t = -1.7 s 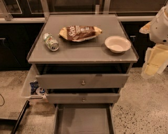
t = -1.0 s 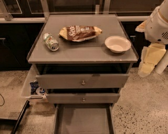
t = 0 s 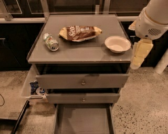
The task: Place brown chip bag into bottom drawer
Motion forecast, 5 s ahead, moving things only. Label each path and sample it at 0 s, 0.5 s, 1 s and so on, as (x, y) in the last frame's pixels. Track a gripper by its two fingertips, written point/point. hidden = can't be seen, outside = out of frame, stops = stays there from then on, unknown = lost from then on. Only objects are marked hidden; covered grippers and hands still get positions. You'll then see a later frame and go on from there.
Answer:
robot gripper: (134, 68)/(129, 28) (121, 58)/(119, 25) (114, 54)/(114, 23) (109, 51)/(110, 22) (103, 49)/(104, 21) (98, 46)/(100, 19) (94, 44)/(97, 18) (90, 42)/(92, 18) (87, 41)/(89, 20) (85, 39)/(87, 22) (84, 35)/(87, 24)

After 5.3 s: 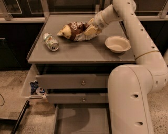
brown chip bag: (79, 31) (80, 31) (81, 31) (85, 34) (88, 37) (92, 42) (99, 48) (101, 65) (101, 78) (101, 88) (101, 96)
white paper bowl: (118, 44) (118, 44) (118, 44) (118, 44) (118, 44) (118, 44) hidden (114, 44) (114, 44) stops
robot gripper: (84, 33)/(87, 25) (84, 32)/(88, 24) (86, 31)/(90, 23) (91, 34)/(95, 25) (97, 37)/(100, 27) (102, 41)/(106, 30) (109, 47)/(113, 36) (112, 64)/(113, 52) (113, 77)/(113, 66) (113, 87)/(113, 78) (112, 96)/(113, 86)

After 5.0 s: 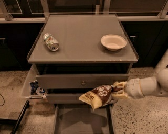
brown chip bag: (101, 96) (100, 105) (99, 110) (98, 111) (97, 112) (97, 114) (96, 114) (91, 118) (88, 120) stops
robot gripper: (112, 96)/(113, 86) (109, 104)/(111, 97) (108, 110)/(109, 103) (106, 111)/(108, 104) (105, 112)/(106, 106) (103, 114)/(105, 108) (103, 115)/(104, 109) (97, 118)/(98, 112) (93, 121)/(94, 115) (93, 121)/(94, 115) (92, 122)/(94, 114)

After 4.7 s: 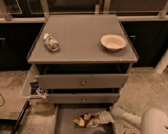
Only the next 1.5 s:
robot gripper: (93, 121)/(94, 115) (92, 123)/(94, 114) (91, 125)/(94, 113) (94, 130)/(98, 111)

